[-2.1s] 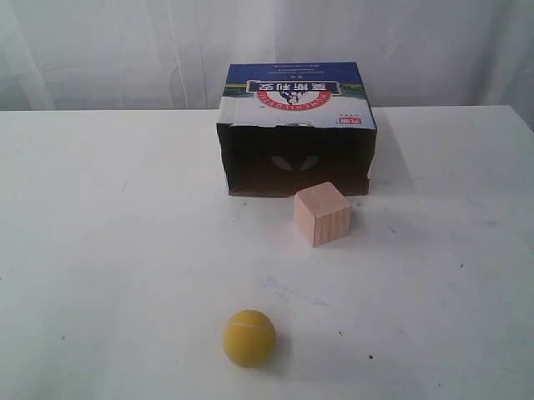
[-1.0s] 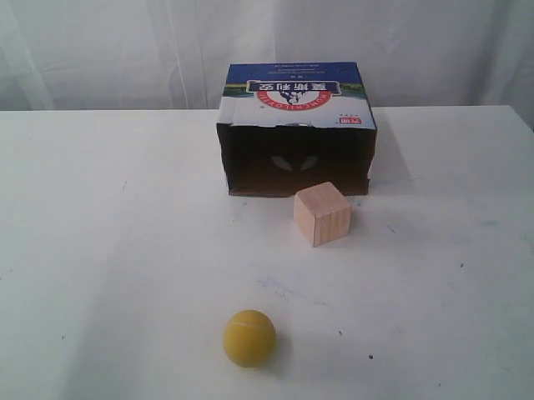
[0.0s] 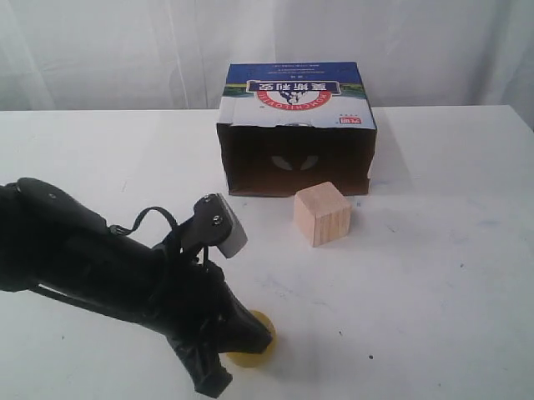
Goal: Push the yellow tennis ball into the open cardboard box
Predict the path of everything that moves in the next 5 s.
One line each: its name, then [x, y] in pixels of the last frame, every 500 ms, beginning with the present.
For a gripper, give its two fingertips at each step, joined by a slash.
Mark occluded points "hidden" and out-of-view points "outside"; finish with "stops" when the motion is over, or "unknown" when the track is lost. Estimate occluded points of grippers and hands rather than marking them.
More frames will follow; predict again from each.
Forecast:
yellow tennis ball: [249, 338] [255, 333] [250, 305] [245, 279] [241, 261] [244, 248] [247, 240] [246, 231] [238, 221] [232, 214] [233, 206]
robot's left gripper: [267, 341]/[269, 344] [262, 333]/[263, 336] [264, 274]/[265, 277] [273, 249]/[275, 252] [261, 234]/[263, 236] [248, 177]/[250, 178] [250, 229]/[251, 230] [267, 191]/[269, 192] [260, 199]/[262, 199] [254, 207]/[255, 208] [264, 181]/[266, 182]

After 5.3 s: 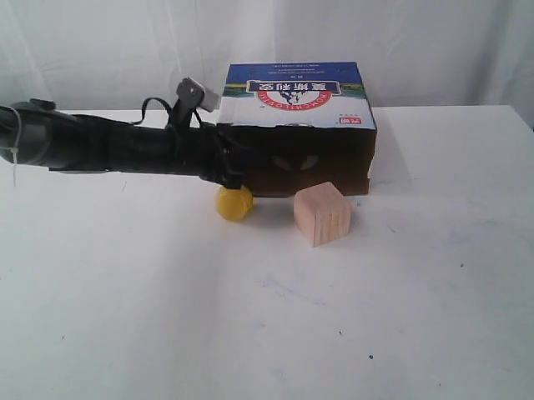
yellow tennis ball: [234, 202] [232, 199] [232, 198] [228, 201] [234, 203] [240, 204] [243, 203] [242, 194] [238, 193] [234, 196] [229, 200]
robot's left gripper: [268, 159]/[269, 160] [210, 196]/[212, 197] [231, 202]/[233, 203] [238, 198]/[239, 198] [230, 197]/[231, 197] [219, 172]/[220, 172] [239, 209]/[240, 210] [256, 202]/[257, 203] [255, 217]/[256, 218] [197, 241]/[198, 243] [210, 223]/[211, 224]

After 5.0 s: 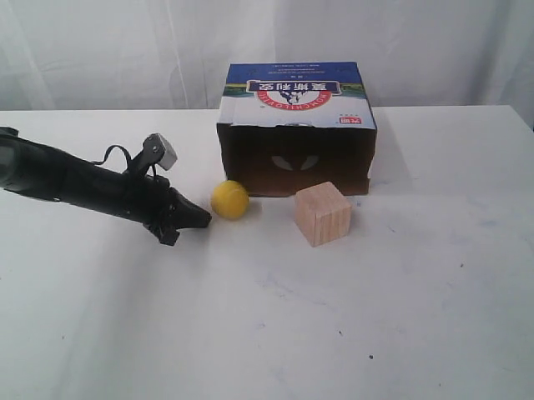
yellow tennis ball: [229, 200] [246, 211] [259, 217] [265, 216] [262, 210] [258, 204] [258, 200] [259, 197] [256, 195] [255, 193] [259, 188]
robot's left gripper: [210, 223]/[211, 224] [216, 242]/[217, 243] [267, 227]/[267, 229] [286, 219]/[286, 220] [285, 195]/[286, 197] [282, 187]/[284, 188] [283, 184]/[284, 185] [246, 184]/[247, 185] [262, 234]/[263, 235] [258, 227]/[260, 228] [268, 217]/[269, 218]

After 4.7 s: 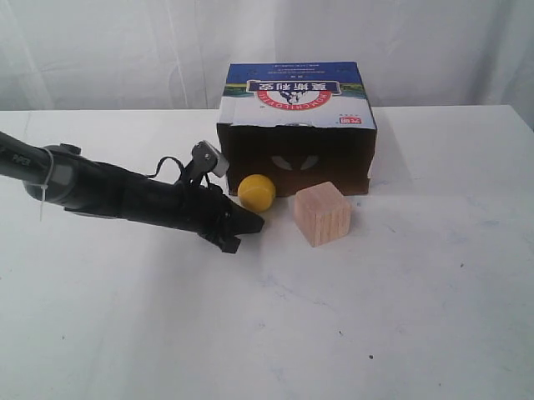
yellow tennis ball: [256, 193] [260, 184] [278, 150] [274, 138] [270, 130] [271, 132] [276, 130] [281, 122] [273, 119] [264, 119] [256, 120]
robot's left gripper: [263, 225]/[265, 226] [273, 204]/[275, 205] [278, 181]/[279, 182] [235, 208]/[236, 209] outside outside outside outside outside outside outside

